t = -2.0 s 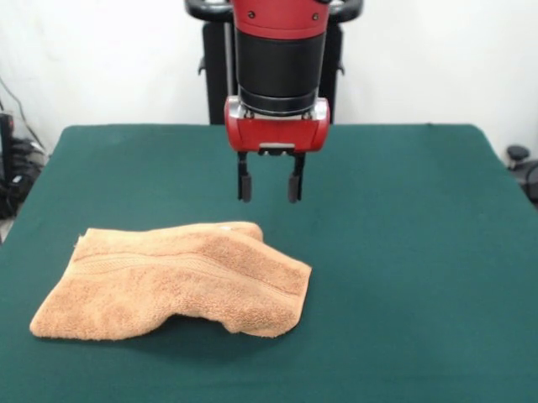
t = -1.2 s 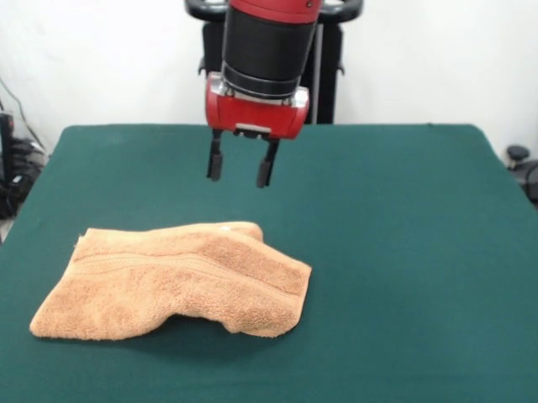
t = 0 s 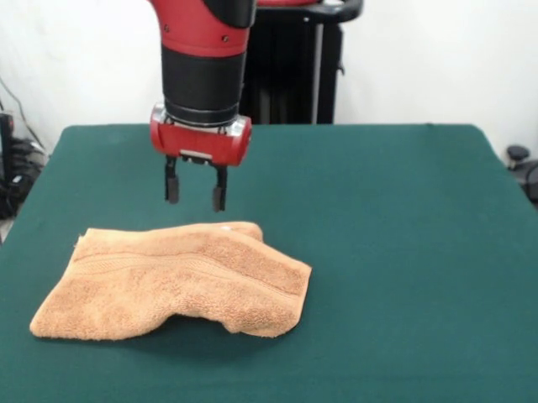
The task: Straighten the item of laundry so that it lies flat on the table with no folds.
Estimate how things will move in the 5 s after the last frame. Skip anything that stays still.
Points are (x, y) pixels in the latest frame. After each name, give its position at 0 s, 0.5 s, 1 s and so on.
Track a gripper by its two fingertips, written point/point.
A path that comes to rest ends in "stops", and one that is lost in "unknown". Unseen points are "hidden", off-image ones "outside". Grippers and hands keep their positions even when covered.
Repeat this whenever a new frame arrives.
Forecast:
red two-finger robot gripper: (173, 202)/(218, 210) (196, 203)/(241, 211) (207, 203)/(252, 211) (189, 206)/(234, 214) (187, 212)/(231, 221) (189, 221)/(232, 229) (186, 228)/(227, 235) (185, 228)/(224, 235) (202, 231)/(212, 234) (204, 232)/(215, 234) (203, 231)/(217, 234)

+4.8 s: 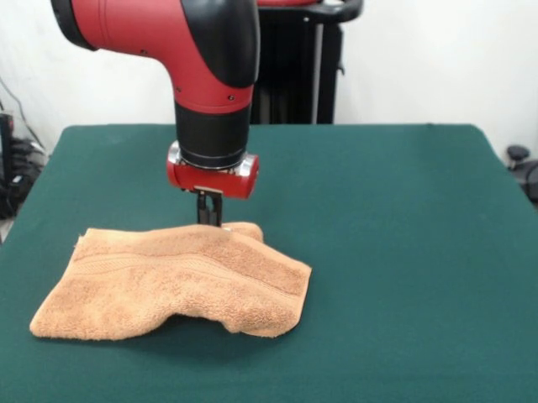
red two-finger robot gripper: (204, 232)/(215, 234) (199, 230)/(221, 235) (190, 229)/(229, 237) (198, 229)/(239, 235) (210, 227)/(252, 233) (220, 223)/(264, 230) (192, 224)/(238, 232) (176, 248)/(224, 251) (188, 255)/(235, 255) (205, 230)/(253, 235) (205, 190)/(249, 206)

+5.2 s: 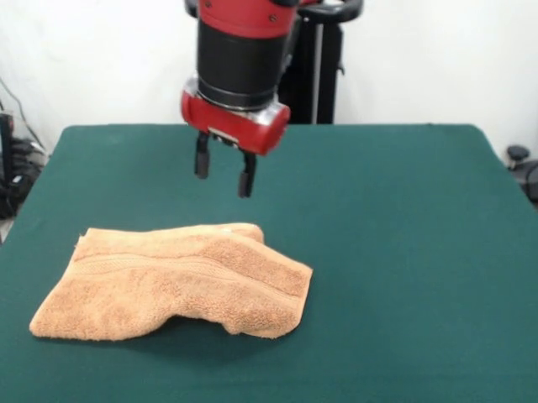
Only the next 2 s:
red two-finger robot gripper: (202, 177)/(245, 196) (170, 149)/(205, 172) (145, 130)/(172, 156) (122, 119)/(138, 148) (96, 124)/(97, 151)

